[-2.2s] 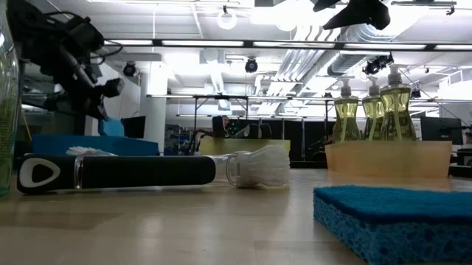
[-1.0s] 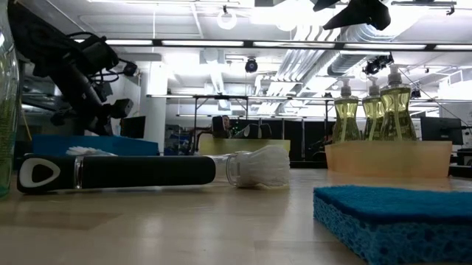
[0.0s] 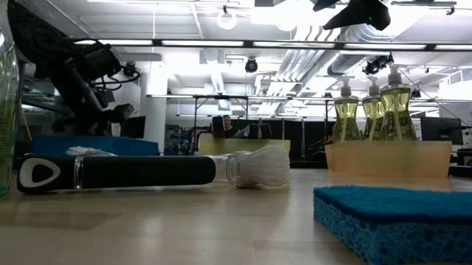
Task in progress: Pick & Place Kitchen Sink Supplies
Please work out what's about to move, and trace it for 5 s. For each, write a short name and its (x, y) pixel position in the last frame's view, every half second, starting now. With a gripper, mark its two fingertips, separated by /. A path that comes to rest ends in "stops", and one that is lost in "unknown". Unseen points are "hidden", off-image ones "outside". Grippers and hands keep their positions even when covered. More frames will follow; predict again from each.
robot's left gripper: (111, 149)/(111, 149) (111, 149)/(112, 149) (110, 150)/(112, 150) (105, 153)/(115, 151) (106, 153)/(116, 151) (107, 148)/(118, 145) (102, 149)/(113, 147) (106, 146)/(116, 144) (105, 143)/(120, 140) (104, 141)/(126, 135) (112, 118)/(132, 111)

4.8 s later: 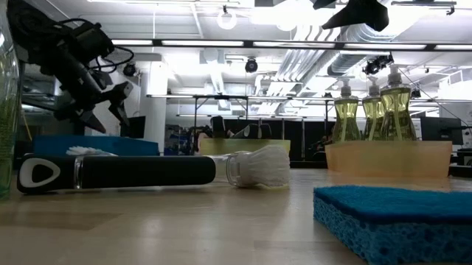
black-handled dish brush: (154, 170) (154, 170) (154, 170) (154, 170) (154, 170) (154, 170) (154, 170) (154, 170) (180, 138) (207, 106) (233, 74)
robot's left gripper: (105, 134)/(127, 127) (129, 76)/(147, 66) (151, 40)/(162, 19) (157, 24)/outside outside stops
robot's right gripper: (313, 10)/(321, 27) (313, 10)/(321, 27) (313, 9)/(321, 27) outside/(287, 19) outside/(229, 16) (208, 71)/(202, 83) (218, 147)/(204, 146) (215, 180)/(203, 175) (216, 179)/(212, 176) (253, 170)/(248, 168) (256, 84)/(254, 88)

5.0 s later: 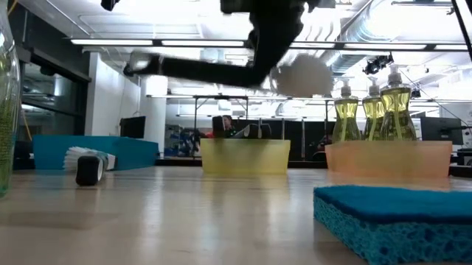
black-handled dish brush: (233, 74) (260, 47) (273, 65) (274, 85) (281, 108) (273, 118) (270, 122) (267, 127) (267, 133) (271, 135) (271, 135)
robot's left gripper: outside outside outside outside outside (161, 3)/outside (160, 6)/outside (160, 6)/outside (160, 6)/outside (160, 5)/outside (158, 9)/outside
robot's right gripper: (256, 84)/(254, 88) (259, 47)/(266, 52) (266, 72)/(274, 76) (266, 91)/(276, 96) (274, 115)/(285, 118) (266, 119)/(277, 122) (267, 129)/(279, 132) (260, 127)/(271, 131) (260, 128)/(271, 131) (254, 118)/(272, 125) (260, 81)/(278, 91)

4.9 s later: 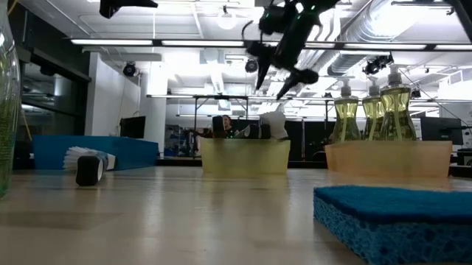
blue plastic bin: (96, 153) (96, 153) (96, 153) (96, 153) (96, 153) (96, 153) (96, 153) (96, 153) (96, 153) (110, 152) (114, 153)
black-handled dish brush: (90, 166) (90, 166) (90, 166) (90, 166) (90, 166) (90, 166) (90, 166) (92, 166) (93, 166) (114, 134) (115, 125)
robot's left gripper: (159, 8)/outside (160, 20)/outside (151, 55)/(169, 30) (119, 83)/(147, 68) (108, 105)/(144, 97) (82, 136)/(127, 132) (79, 168)/(127, 158) (78, 179)/(126, 169) (89, 178)/(108, 175) (124, 145)/(137, 140) (122, 135)/(135, 130)
robot's right gripper: (257, 91)/(276, 100) (269, 46)/(285, 58) (285, 33)/(302, 44) (308, 35)/(324, 42) (320, 33)/(332, 38) (322, 32)/(332, 37) (322, 32)/(330, 37) (321, 32)/(329, 37) (321, 32)/(329, 37) (327, 27)/(335, 32) (329, 18)/(338, 26)

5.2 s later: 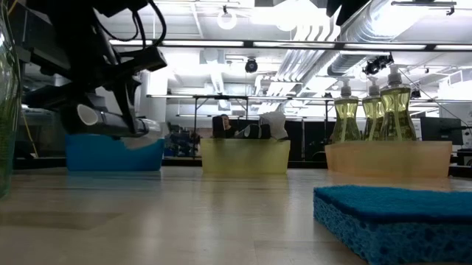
black-handled dish brush: (113, 125) (153, 74) (184, 26) (192, 7) (197, 0) (198, 0) (202, 0) (216, 4) (236, 26) (237, 68) (242, 101)
robot's left gripper: (123, 135)/(136, 130) (168, 83)/(176, 74) (199, 29)/(202, 20) (208, 2)/outside outside outside outside outside outside (171, 19)/outside (159, 39)/(163, 19)
robot's right gripper: (329, 18)/(338, 26) (322, 12)/(331, 23) outside outside outside outside outside outside (227, 11)/(228, 13) (237, 69)/(231, 65) (247, 112)/(238, 108)

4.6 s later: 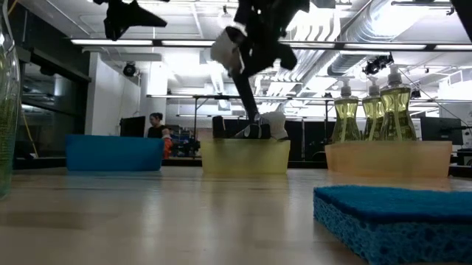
black-handled dish brush: (237, 76) (243, 108) (241, 116) (240, 121) (240, 129) stops
robot's left gripper: (169, 23)/(172, 0) (157, 41)/(161, 21) (156, 44)/(160, 24) (155, 44)/(159, 24) (155, 43)/(159, 23) (136, 47)/(133, 23) (74, 50)/(49, 20) (11, 29)/outside (2, 55)/outside outside outside
robot's right gripper: (238, 79)/(230, 75) (249, 115)/(240, 111) (244, 117)/(235, 113) (250, 122)/(238, 117) (250, 102)/(237, 95) (255, 42)/(249, 46) outside/(279, 12) (291, 2)/(288, 17) outside/(291, 14) outside/(293, 8) outside/(296, 8)

